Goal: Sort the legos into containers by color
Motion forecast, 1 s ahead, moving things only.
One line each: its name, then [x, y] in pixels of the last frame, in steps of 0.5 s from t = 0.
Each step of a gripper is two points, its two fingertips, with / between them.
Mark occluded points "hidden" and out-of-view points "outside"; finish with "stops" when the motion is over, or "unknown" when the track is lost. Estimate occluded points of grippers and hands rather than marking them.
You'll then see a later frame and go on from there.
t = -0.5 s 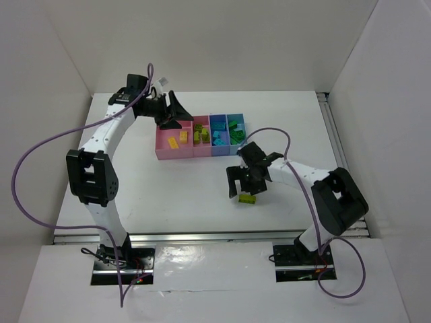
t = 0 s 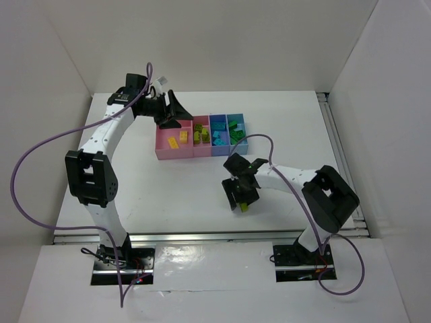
lime green lego brick: [243, 204] [217, 152] [204, 139]
robot's left gripper: [182, 126]/[191, 119] [175, 131]/[186, 125] [144, 143]/[156, 134]
robot's right gripper: [233, 208]/[246, 204] [216, 156]/[221, 155] [199, 131]/[211, 129]

